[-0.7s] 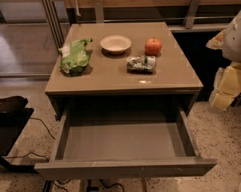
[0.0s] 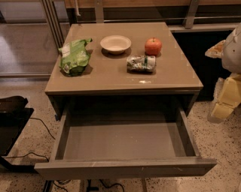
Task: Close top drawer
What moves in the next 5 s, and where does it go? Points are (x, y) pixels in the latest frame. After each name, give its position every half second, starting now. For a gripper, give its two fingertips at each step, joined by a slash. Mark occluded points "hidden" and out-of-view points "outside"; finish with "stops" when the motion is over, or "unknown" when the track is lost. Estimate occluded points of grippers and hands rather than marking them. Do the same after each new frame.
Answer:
grey top drawer: (125, 136) (125, 136) (125, 136) (125, 136) (125, 136) (125, 136) (125, 136) (125, 136) (125, 136) (124, 135) (124, 129)
robot gripper with yellow fingers: (206, 54)/(211, 120) (198, 81)/(201, 141) (188, 112)/(190, 145) (182, 135)/(182, 141) (176, 145)/(176, 149) (166, 161)/(166, 164) (156, 177)/(157, 180) (154, 180)/(155, 184) (154, 181)/(155, 185) (154, 175)/(155, 187) (151, 157)/(154, 190)

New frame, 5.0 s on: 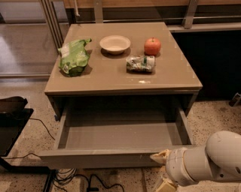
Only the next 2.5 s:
grey top drawer: (124, 129) (124, 123) (123, 117) (123, 110) stops
robot gripper with yellow fingers: (151, 157)/(154, 190) (145, 148)/(147, 167) (140, 140)/(140, 142) (142, 135)/(143, 137) (142, 135)/(142, 137) (143, 130)/(140, 144)

